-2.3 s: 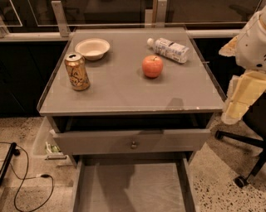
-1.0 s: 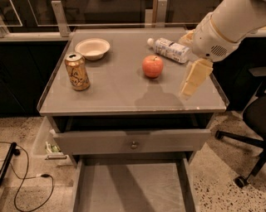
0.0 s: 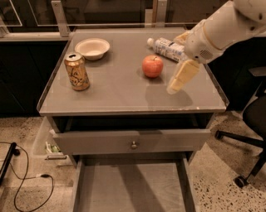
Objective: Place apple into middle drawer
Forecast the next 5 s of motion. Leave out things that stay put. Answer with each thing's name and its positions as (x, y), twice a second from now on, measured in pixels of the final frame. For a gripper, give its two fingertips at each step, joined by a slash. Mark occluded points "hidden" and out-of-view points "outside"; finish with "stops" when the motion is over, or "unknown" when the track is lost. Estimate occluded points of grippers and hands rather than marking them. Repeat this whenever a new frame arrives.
red apple: (153, 67) (153, 67) (153, 67) (153, 67) (153, 67) (153, 67) (153, 66) (153, 65) (155, 64) (156, 63) (169, 74)
robot gripper: (170, 91)/(174, 40) (163, 87)/(171, 42) (160, 88)/(169, 45) (153, 87)/(167, 53) (148, 84)/(165, 54) (145, 80)/(162, 52) (144, 76)/(159, 53) (144, 73)/(156, 56) (146, 72)/(156, 56) (148, 71)/(158, 55) (159, 83)/(170, 63)

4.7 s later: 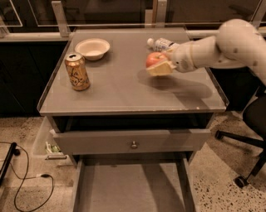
red apple: (157, 63) (168, 74) (166, 74) (173, 93) (188, 121) (190, 130) (192, 138) (178, 160) (171, 174) (169, 180) (164, 184)
robot gripper: (148, 71)/(159, 54) (158, 83)/(169, 63) (156, 84)/(168, 63) (163, 104)/(173, 81) (176, 133)/(187, 108) (179, 141)/(190, 116) (181, 149)/(192, 125) (169, 172)/(178, 149) (164, 185)/(171, 163) (161, 191)/(169, 169) (158, 195)/(165, 174)

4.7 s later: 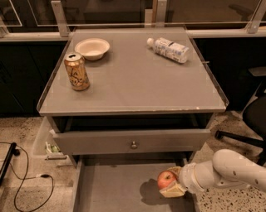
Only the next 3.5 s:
red apple: (168, 181) (163, 186) (158, 187) (155, 186) (155, 187) (155, 187) (155, 189) (155, 190)
robot gripper: (160, 192)/(168, 170) (157, 196)/(163, 175) (153, 198)/(159, 177) (150, 197)/(156, 176) (150, 197)/(156, 177) (150, 198)/(156, 177) (152, 204)/(156, 175) (153, 209)/(157, 174)

